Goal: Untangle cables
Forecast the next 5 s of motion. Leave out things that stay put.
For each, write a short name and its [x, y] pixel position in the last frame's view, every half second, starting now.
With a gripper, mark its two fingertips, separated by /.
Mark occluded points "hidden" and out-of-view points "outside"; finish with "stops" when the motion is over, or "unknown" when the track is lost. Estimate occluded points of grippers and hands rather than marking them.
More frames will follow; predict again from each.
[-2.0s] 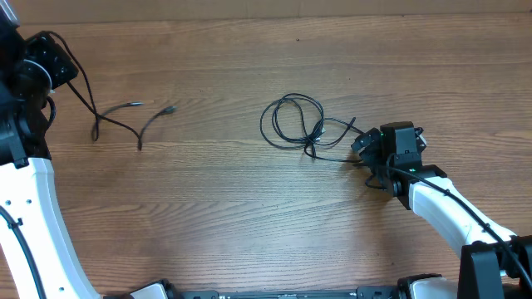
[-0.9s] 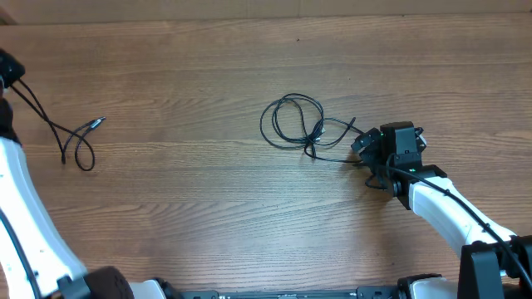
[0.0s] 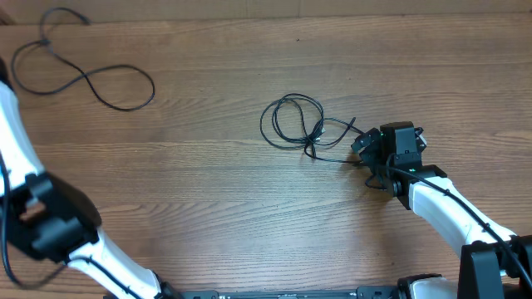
robot's left gripper: outside [25, 73]/[39, 57] outside/[27, 24] [7, 67]/[41, 32] [70, 47]/[109, 21] [91, 51]/[130, 28] [100, 74]/[141, 51] [95, 86]/[141, 67] [83, 106]/[137, 92] [78, 124]/[137, 113] [87, 130]/[142, 117]

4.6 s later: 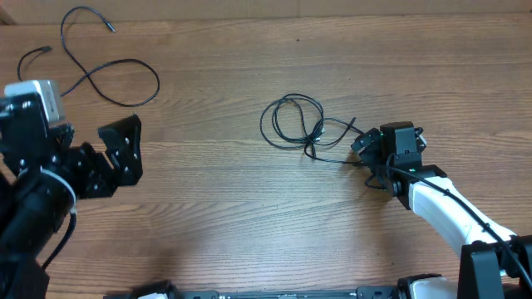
black cable with silver USB plug: [298, 125] [298, 125] [298, 125] [298, 125] [298, 125] [298, 125] [298, 125] [294, 129] [291, 128] [286, 122] [283, 120]
thin black cable with black plugs: [316, 133] [316, 133] [316, 133] [316, 133] [316, 133] [316, 133] [316, 133] [316, 135] [314, 137] [308, 138] [306, 139]
robot's left gripper: [77, 129]/[137, 119] [97, 126]/[149, 113] [181, 113]/[220, 102] [238, 124]/[271, 122] [250, 139]/[279, 135] [254, 140]/[273, 137] [256, 137]/[267, 135] [257, 140]/[257, 140] [251, 133]/[251, 133] [264, 67]/[265, 67] [265, 59]/[275, 60]
robot's right gripper: [363, 143]/[387, 171] [363, 143]/[387, 171] [363, 143]/[387, 171] [363, 143]/[387, 171] [363, 143]/[387, 171] [363, 143]/[387, 171] [363, 143]/[387, 171] [363, 143]/[387, 171] [360, 143]/[383, 171] [329, 137]/[353, 155] [320, 126]/[342, 138]

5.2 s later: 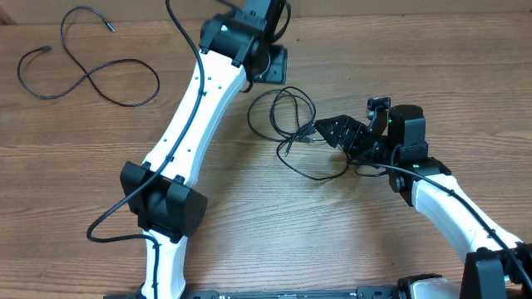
black cable with silver USB plug: [283, 120] [283, 120] [283, 120] [283, 120] [283, 120] [283, 120] [283, 120] [274, 127] [265, 108] [259, 93] [256, 96]
thin black cable with black plugs: [306, 139] [306, 139] [306, 139] [306, 139] [306, 139] [306, 139] [306, 139] [298, 144] [287, 130] [278, 121] [274, 125]
robot's left gripper: [248, 76]/[277, 76] [233, 136]/[266, 119] [237, 142]/[263, 126] [236, 158]/[259, 144] [240, 149]/[261, 135] [242, 135]/[259, 124] [244, 138]/[250, 134] [233, 140]/[233, 140] [237, 91]/[238, 91] [282, 56]/[282, 56] [309, 43]/[309, 43]
robot's right gripper: [320, 126]/[342, 138] [320, 132]/[343, 146] [320, 133]/[343, 147] [320, 133]/[343, 147] [320, 133]/[343, 147] [320, 133]/[343, 147] [320, 133]/[343, 147] [320, 132]/[343, 146] [320, 126]/[343, 138] [319, 119]/[341, 128] [320, 105]/[334, 123]

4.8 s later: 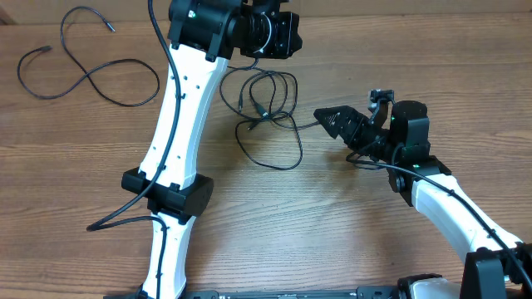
black cable with silver USB plug: [256, 96] [256, 96] [256, 96] [256, 96] [256, 96] [259, 96] [276, 92] [297, 77] [318, 56] [299, 96] [295, 80]
thin black cable with black plugs: [274, 125] [274, 125] [274, 125] [274, 125] [274, 125] [280, 125] [296, 117] [308, 104] [308, 101] [293, 141] [291, 135]
robot's left gripper: [301, 44]/[302, 44] [315, 42]/[315, 42] [262, 42]/[290, 40] [278, 66]/[299, 62] [293, 97]/[309, 94] [300, 105]/[303, 105] [315, 90]/[315, 90] [334, 33]/[334, 34] [335, 21]/[335, 21] [343, 26]/[343, 26] outside
robot's right gripper: [320, 114]/[339, 127] [319, 104]/[334, 120] [321, 118]/[346, 133] [357, 123]/[382, 143] [359, 129]/[384, 150] [359, 131]/[384, 152] [356, 132]/[380, 153] [346, 122]/[367, 140] [335, 118]/[348, 133] [336, 110]/[342, 128] [338, 118]/[348, 140]

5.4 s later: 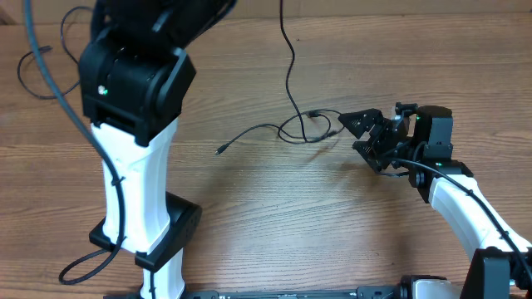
black cable with silver USB plug: [292, 66] [283, 69] [276, 73] [199, 83] [103, 110] [104, 123] [60, 176] [68, 189] [63, 162] [59, 171] [72, 175]
thin black cable with black plugs: [289, 130] [289, 130] [291, 129] [339, 128] [366, 135] [367, 143] stops
robot's left gripper: outside outside outside outside outside [19, 4]/[19, 4] outside outside outside outside [35, 123]/[35, 123]
robot's right gripper: [343, 120]/[357, 144] [316, 128]/[336, 149] [320, 120]/[322, 128] [380, 122]/[380, 122] [400, 116]/[408, 130] [420, 103]/[434, 133] [412, 122]/[426, 155] [412, 123]/[425, 156] [408, 123]/[423, 155] [391, 123]/[409, 153] [390, 124]/[410, 153]

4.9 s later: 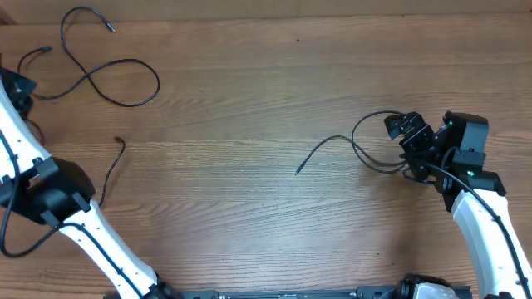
black cable with silver USB plug: [68, 173] [83, 182] [83, 180] stops
robot's left gripper: [24, 118]/[24, 118] [22, 145]/[38, 126] [64, 114]/[97, 86] [160, 131]/[197, 122] [144, 108]/[189, 97] [134, 131]/[186, 113] [146, 181]/[192, 172] [139, 185]/[183, 178] [129, 197]/[170, 186] [150, 190]/[150, 190] [35, 171]/[35, 171]
robot's right gripper: [389, 124]/[409, 153] [394, 124]/[413, 154] [393, 125]/[413, 155] [395, 126]/[415, 156] [396, 129]/[417, 160] [395, 132]/[416, 163] [394, 138]/[415, 169] stops

